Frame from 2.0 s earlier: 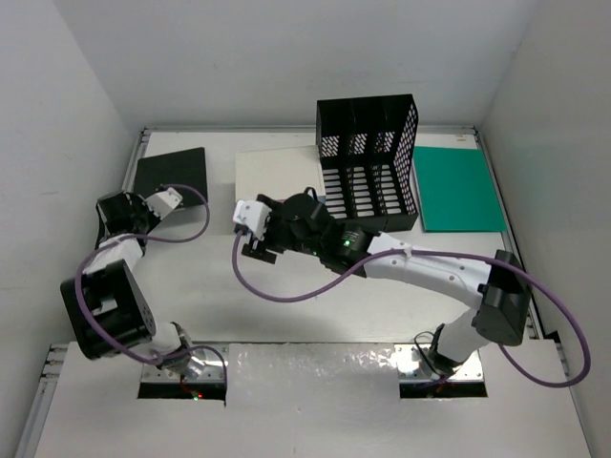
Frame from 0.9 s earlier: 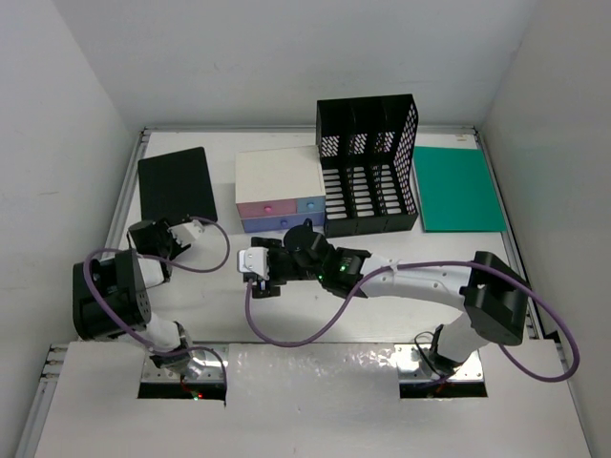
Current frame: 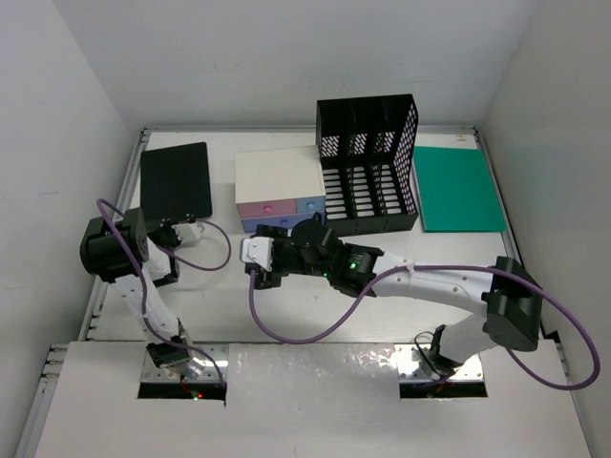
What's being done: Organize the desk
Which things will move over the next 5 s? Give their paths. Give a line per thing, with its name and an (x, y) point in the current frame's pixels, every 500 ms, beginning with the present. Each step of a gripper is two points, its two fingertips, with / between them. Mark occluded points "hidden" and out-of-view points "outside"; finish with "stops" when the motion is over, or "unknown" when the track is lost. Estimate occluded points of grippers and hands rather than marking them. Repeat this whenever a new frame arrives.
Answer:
black clipboard: (176, 184) (170, 171) (173, 172) (173, 185) (174, 192) (176, 199) (177, 201) (174, 202) (178, 227) (161, 214) (268, 211)
robot's left gripper: (152, 227)/(152, 228) (145, 214)/(145, 214) (148, 216)/(149, 217) (147, 229)/(148, 230) (148, 235)/(149, 235) (152, 245)/(153, 245) (152, 247)/(153, 247) (153, 250)/(154, 250) (127, 205)/(153, 233) (68, 117)/(118, 143) (34, 56)/(100, 81)
robot's right gripper: (247, 270)/(249, 239) (229, 265)/(229, 238) (235, 271)/(232, 248) (231, 278)/(228, 260) (203, 272)/(196, 260) (205, 246)/(201, 235) (203, 236)/(198, 224) (198, 220)/(197, 215) (207, 238)/(207, 238) (199, 216)/(199, 215) (265, 188)/(266, 187)

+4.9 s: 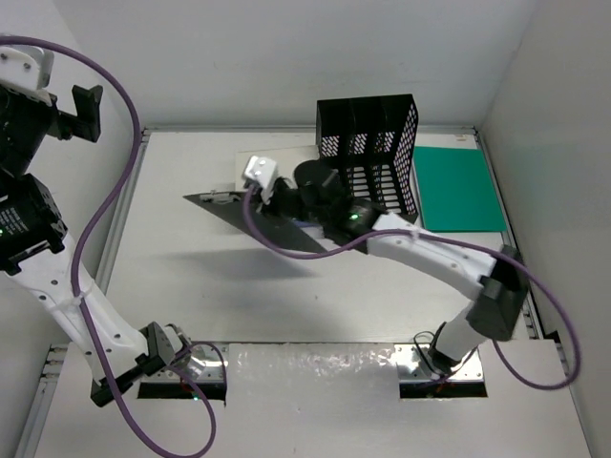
black clipboard: (256, 219) (320, 175) (375, 130) (378, 130) (367, 144) (366, 146) (367, 144) (368, 141) (375, 136) (369, 138) (365, 141)
robot's left gripper: (29, 57)/(97, 84) (60, 81)/(112, 97) (79, 114)/(125, 125) (87, 130)/(130, 140) (101, 128)/(143, 139) (111, 129)/(152, 141) (109, 130)/(150, 142) (112, 136)/(152, 149) (114, 134)/(154, 147) (114, 135)/(154, 148) (115, 139)/(154, 152)
robot's right gripper: (246, 204)/(246, 204) (303, 152)/(303, 152) (394, 86)/(395, 86) (387, 91)/(388, 91) (363, 128)/(364, 127) (365, 138)/(365, 137) (373, 129)/(373, 129) (368, 127)/(369, 127) (378, 124)/(379, 124) (363, 112)/(364, 112) (362, 143)/(372, 141)

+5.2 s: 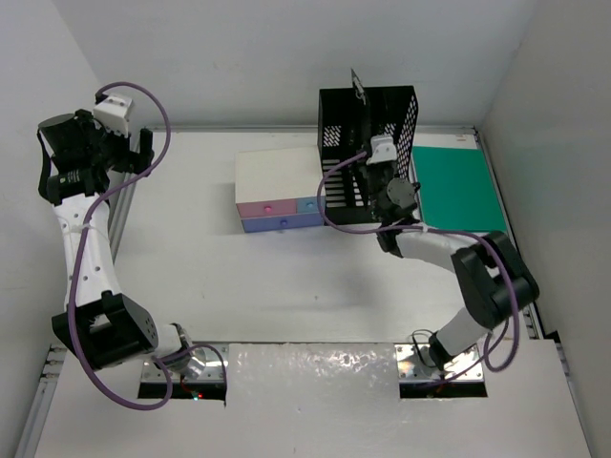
black clipboard: (368, 141) (367, 141) (368, 142) (375, 141) (377, 141) (383, 141) (385, 136) (379, 139) (365, 149) stops
robot's left gripper: (115, 139)/(154, 152) (119, 148)/(157, 162) (119, 150)/(157, 165) (120, 150)/(158, 165) (121, 150)/(158, 165) (122, 151)/(159, 165) (124, 152)/(161, 166) (124, 152)/(161, 167) (128, 154)/(164, 169) (157, 157)/(190, 174) (166, 159)/(198, 177)
robot's right gripper: (368, 138)/(381, 135) (358, 74)/(373, 70) (343, 104)/(374, 89) (390, 61)/(433, 49) (369, 119)/(393, 111) (388, 113)/(391, 112) (391, 122)/(393, 121) (377, 135)/(391, 132) (424, 136)/(461, 138) (446, 206)/(464, 225) (443, 223)/(446, 232)

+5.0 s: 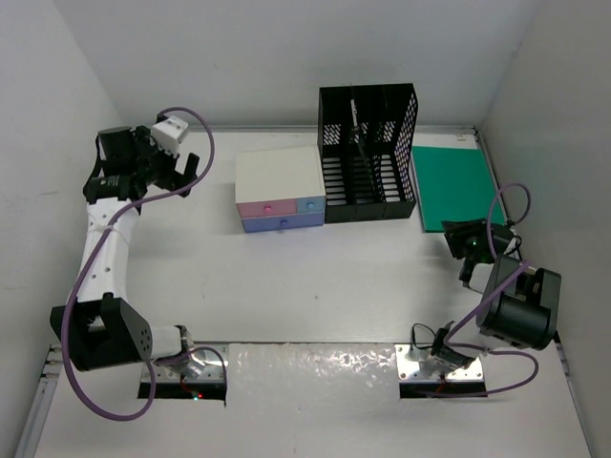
green folder: (457, 189) (457, 189) (457, 189) (457, 186) (463, 178) (471, 174) (471, 187) (475, 193) (475, 203) (475, 204) (441, 155)
robot's left gripper: (165, 158)/(197, 177) (173, 159)/(205, 177) (174, 157)/(206, 175) (176, 157)/(208, 175) (185, 157)/(216, 177) (288, 158)/(302, 194) (395, 212)/(391, 249) (444, 202)/(441, 238) (447, 215)/(448, 217) (457, 199)/(458, 200) (406, 143)/(407, 143)
robot's right gripper: (443, 223)/(445, 232) (440, 226)/(442, 237) (439, 225)/(440, 232) (438, 222)/(439, 225) (441, 214)/(441, 214) (466, 192)/(466, 192) (462, 207)/(462, 207) (461, 210)/(461, 210) (456, 211)/(456, 212) (502, 154)/(534, 171) (456, 203)/(492, 201)

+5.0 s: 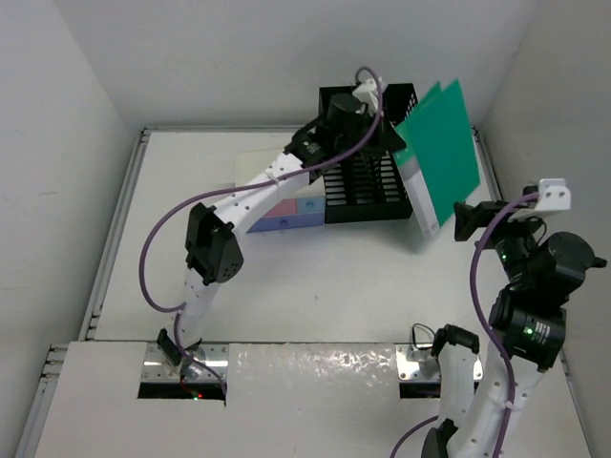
green folder: (438, 157) (486, 120) (458, 109) (444, 117) (441, 130) (441, 125) (421, 96) (428, 88) (433, 98) (407, 120) (404, 134)
robot's left gripper: (408, 147)/(408, 147) (428, 116)/(428, 116) (411, 104)/(411, 104) (400, 111)/(400, 111) (395, 118)/(395, 118) (366, 100)/(393, 118) (199, 60)/(246, 81) (174, 109)/(215, 123) (173, 116)/(213, 129) (174, 122)/(214, 134) (176, 132)/(214, 143)
robot's right gripper: (461, 200)/(497, 199) (450, 186)/(485, 180) (379, 182)/(412, 153) (386, 166)/(422, 149) (422, 147)/(440, 143) (457, 148)/(462, 148) (430, 116)/(435, 115) (423, 122)/(428, 121) (421, 125)/(425, 124) (401, 145)/(404, 144) (390, 167)/(405, 165)

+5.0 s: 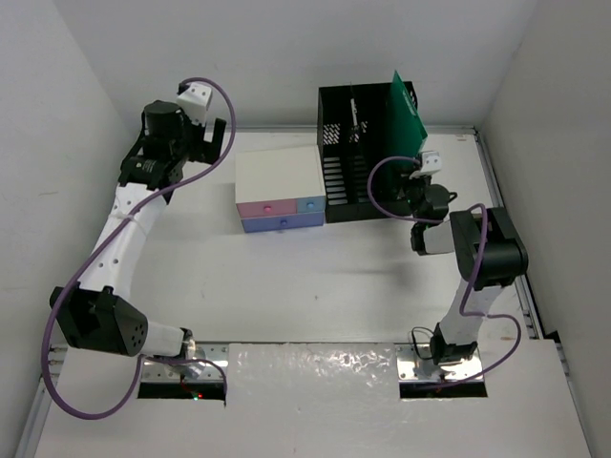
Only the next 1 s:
robot's left gripper: (175, 132)/(214, 143) (159, 170)/(197, 177) (157, 242)/(192, 248)
robot's right gripper: (393, 166)/(401, 165) (436, 167)/(472, 178) (448, 256)/(480, 276)

